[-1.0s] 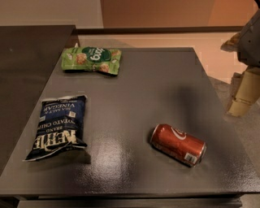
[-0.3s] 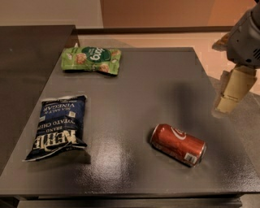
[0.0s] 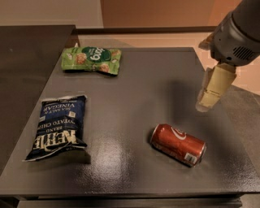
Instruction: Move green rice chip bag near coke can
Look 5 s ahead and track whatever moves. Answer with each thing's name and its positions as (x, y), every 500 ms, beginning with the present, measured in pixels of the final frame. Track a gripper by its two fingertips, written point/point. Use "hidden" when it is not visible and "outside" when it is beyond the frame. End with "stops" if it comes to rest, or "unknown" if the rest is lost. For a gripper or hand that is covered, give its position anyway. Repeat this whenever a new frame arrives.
robot gripper: (201, 109)/(200, 46) (176, 98)/(179, 41) (151, 86)/(158, 36) (131, 78)/(142, 34) (117, 76)/(129, 36) (107, 76)/(119, 38) (101, 77)/(113, 41) (95, 78)/(108, 43) (91, 78)/(104, 44) (90, 77)/(101, 47) (93, 72)/(99, 53)

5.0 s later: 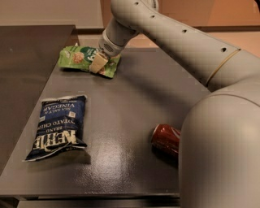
green rice chip bag: (89, 61) (89, 60) (95, 62) (108, 62) (122, 67) (135, 76) (145, 85) (149, 91) (152, 95) (153, 98) (153, 100)
robot gripper: (93, 72)/(99, 53) (100, 67)/(103, 56) (110, 60)/(112, 53) (123, 57)/(124, 50) (137, 59)/(139, 52) (152, 69)/(154, 61) (164, 79)/(166, 71) (169, 86)/(171, 77) (173, 91)/(175, 82) (174, 95)/(176, 86) (174, 98)/(176, 89)

